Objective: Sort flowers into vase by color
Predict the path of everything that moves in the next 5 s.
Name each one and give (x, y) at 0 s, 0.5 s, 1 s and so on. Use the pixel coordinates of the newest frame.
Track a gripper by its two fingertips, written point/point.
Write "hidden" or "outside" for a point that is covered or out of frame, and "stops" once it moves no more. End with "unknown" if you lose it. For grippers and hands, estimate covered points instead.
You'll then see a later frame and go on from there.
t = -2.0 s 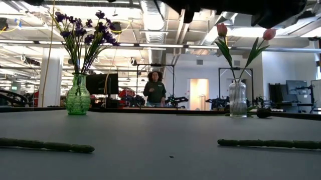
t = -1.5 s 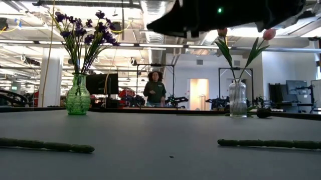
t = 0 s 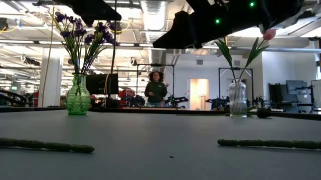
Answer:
black tulip: (115, 21) (119, 20) (126, 17) (112, 17) (97, 17) (95, 21) (94, 22) (93, 27) stops
purple flower bunch: (83, 50) (83, 50) (83, 50) (83, 50) (83, 50) (83, 50) (83, 50) (83, 51) (85, 50) (88, 50) (90, 50)
robot's left gripper: (121, 18)/(121, 18) (126, 21)/(126, 21) (132, 16)/(132, 16) (103, 17)/(103, 17) (98, 29)/(98, 29) (94, 35)/(94, 35) (93, 37)/(93, 37) (90, 49)/(90, 49) (96, 42)/(96, 42) (92, 43)/(92, 43) (95, 39)/(95, 39)
robot's right gripper: (153, 45)/(162, 45) (153, 42)/(162, 42) (160, 34)/(167, 34) stops

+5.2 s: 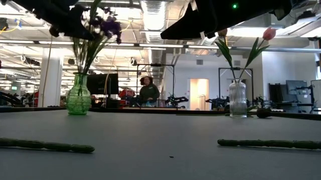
black tulip: (92, 29) (90, 30) (90, 33) (89, 39) (89, 45) (88, 48) (85, 50) (82, 52) (83, 55) stops
robot's left gripper: (93, 39)/(93, 39) (89, 43)/(89, 43) (92, 41)/(92, 41) (83, 48)/(83, 48) (84, 57)/(84, 57) (82, 61)/(82, 61) (80, 63)/(80, 63) (76, 65)/(79, 65) (76, 68)/(81, 68) (68, 76)/(70, 72) (56, 57)/(50, 46)
robot's right gripper: (160, 36)/(167, 37) (160, 35)/(167, 37) (160, 36)/(167, 38) (160, 34)/(166, 36) (159, 32)/(165, 34) (159, 31)/(165, 33) (159, 30)/(165, 32) (159, 30)/(165, 32) (159, 30)/(165, 33) (159, 13)/(165, 22) outside/(207, 24)

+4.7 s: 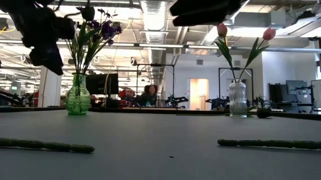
robot's left gripper: (62, 74)/(62, 67) (47, 51)/(35, 38) (21, 58)/outside (17, 101)/outside (102, 89)/(88, 87) (127, 95)/(120, 95) (132, 105)/(130, 106) (136, 105)/(133, 107) stops
robot's right gripper: (170, 11)/(173, 23) outside/(252, 27) outside/(314, 96) (294, 95)/(266, 101) (185, 82)/(188, 82) (165, 86)/(169, 86) (145, 41)/(151, 40) (185, 44)/(193, 46) (198, 87)/(205, 86) (207, 101)/(212, 101) (219, 116)/(222, 115)

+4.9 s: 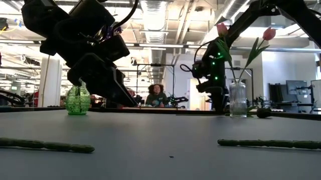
black tulip: (231, 114) (231, 114) (230, 114) (208, 85) (187, 48) (173, 15) hidden hidden (138, 3) (136, 6) (136, 8)
robot's left gripper: (135, 105)/(132, 106) (135, 105)/(132, 106) (135, 105)/(132, 106) (135, 105)/(132, 106) (135, 105)/(132, 106) (116, 121)/(112, 119) (79, 83)/(71, 78) (77, 15)/outside (104, 9)/outside (123, 10)/outside (128, 15)/(125, 0)
robot's right gripper: (217, 114)/(220, 114) (223, 119)/(224, 118) (219, 117)/(219, 116) (198, 92)/(198, 92) (174, 44)/(174, 44) (157, 9)/(157, 9) outside outside outside (136, 3)/(136, 2) (134, 7)/(134, 7)

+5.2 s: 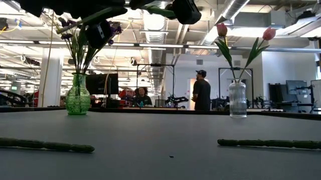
black tulip: (136, 8) (118, 19) (99, 12) (90, 7) (89, 15) (92, 26) (91, 36) (90, 49) (89, 54) (79, 53) (76, 53)
robot's left gripper: (127, 10)/(125, 4) (128, 9)/(128, 9) outside (96, 11)/(96, 11) (90, 23)/(90, 23) (91, 33)/(91, 33) (91, 43)/(91, 43) (87, 58)/(87, 58) (85, 66)/(85, 66) (85, 65)/(88, 65) (80, 65)/(84, 64)
robot's right gripper: (133, 6)/(132, 6) (129, 9)/outside (149, 29)/(141, 10) (168, 69)/(164, 58) (167, 75)/(165, 65) (168, 76)/(166, 69) (175, 93)/(172, 87) (175, 93)/(172, 88) (174, 93)/(172, 88) (174, 93)/(172, 88) (176, 81)/(172, 78)

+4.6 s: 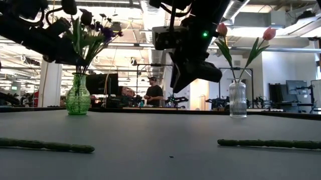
red flower bunch: (273, 143) (273, 143) (273, 143) (273, 143) (273, 143) (273, 143) (273, 143) (273, 143) (261, 117) (230, 51) hidden
robot's left gripper: (84, 65)/(88, 65) (81, 63)/(85, 61) (71, 65)/(75, 63) (46, 61)/(46, 57) (58, 30)/(56, 24) outside (37, 3)/outside (38, 4)/outside (37, 6)/outside (34, 9)/outside (26, 14)/(14, 2)
robot's right gripper: (174, 93)/(172, 88) (179, 78)/(175, 76) (198, 77)/(192, 74) (264, 79)/(251, 80) (281, 75)/(265, 78) outside outside outside outside (213, 44)/(213, 44) outside

